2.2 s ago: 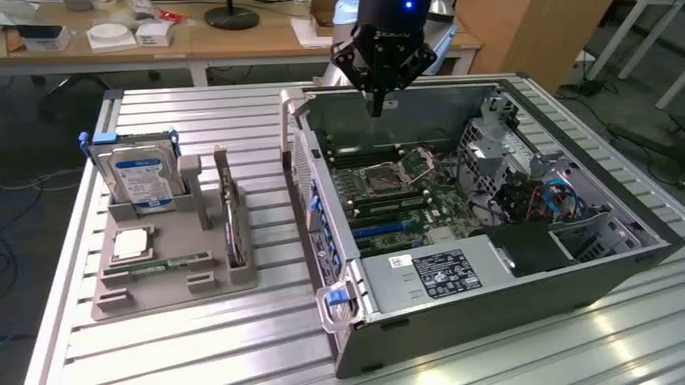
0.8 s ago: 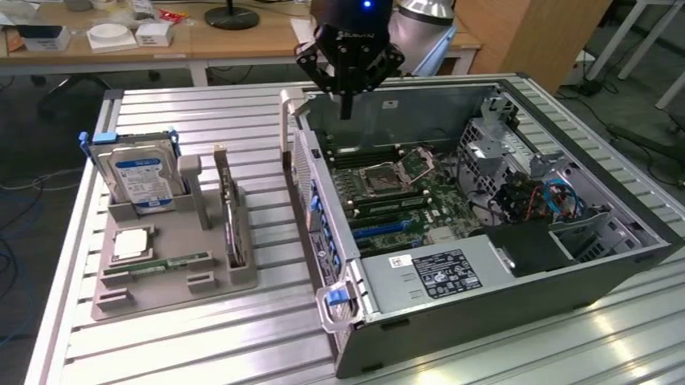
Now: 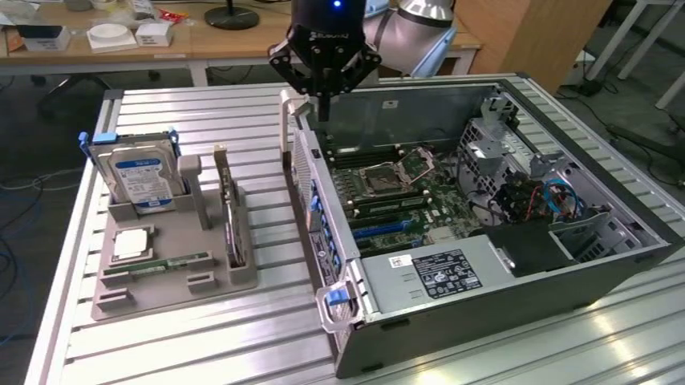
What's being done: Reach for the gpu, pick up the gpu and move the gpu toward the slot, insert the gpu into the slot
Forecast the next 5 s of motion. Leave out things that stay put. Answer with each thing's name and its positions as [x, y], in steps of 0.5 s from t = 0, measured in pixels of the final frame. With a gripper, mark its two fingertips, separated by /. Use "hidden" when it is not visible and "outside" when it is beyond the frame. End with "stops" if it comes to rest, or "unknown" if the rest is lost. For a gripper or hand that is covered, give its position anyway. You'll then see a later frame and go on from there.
gripper: [322, 120]/[322, 120] [307, 121]/[307, 121] [291, 123]/[290, 123] [273, 125]/[273, 125] [254, 127]/[254, 127] [235, 129]/[235, 129] [216, 131]/[216, 131] [210, 131]/[210, 131] stops

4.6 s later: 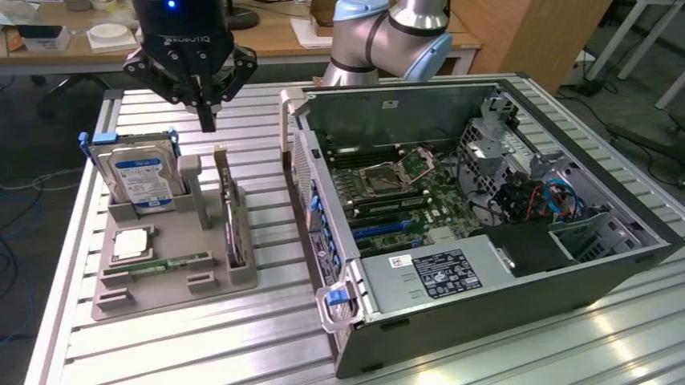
gripper: [210, 131]/[210, 131] [212, 131]/[207, 132] [221, 131]/[199, 132] [228, 129]/[190, 133] [228, 134]/[191, 139] [229, 140]/[193, 145] [231, 150]/[194, 155] [232, 156]/[196, 161] [232, 162]/[197, 167] [233, 167]/[198, 173] [234, 172]/[200, 178]

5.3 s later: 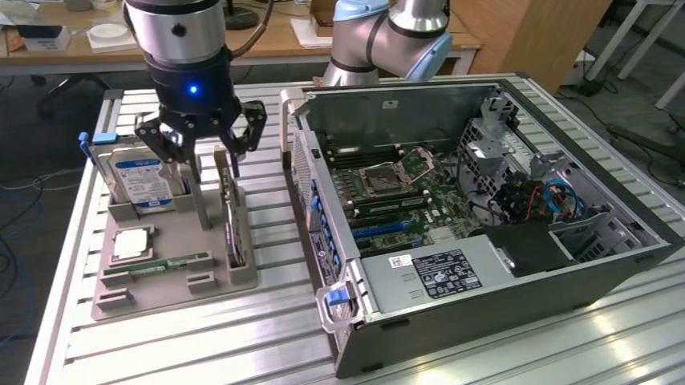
gripper: [235, 175]/[201, 181] [235, 181]/[202, 186] [236, 187]/[203, 192] [237, 193]/[204, 199] [239, 198]/[206, 204] [241, 202]/[209, 208] [242, 206]/[210, 212] [242, 210]/[211, 216] [243, 214]/[212, 220] [244, 218]/[213, 224] [244, 222]/[214, 228]

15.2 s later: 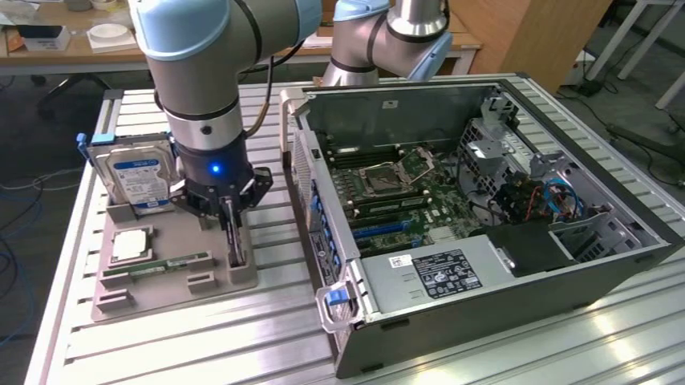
graphics card: [231, 211] [230, 207] [229, 203] [227, 192] [225, 180] [223, 169] [220, 159] [218, 146] [215, 133] [212, 116] [210, 106]
gripper: [238, 225]/[226, 227] [237, 223]/[226, 225] [236, 218]/[225, 220] [235, 208]/[223, 210] [233, 198]/[220, 200] [231, 187]/[218, 189] [229, 175]/[215, 177] [226, 162]/[212, 164] [224, 148]/[210, 150] [221, 134]/[206, 136] [218, 118]/[203, 120]

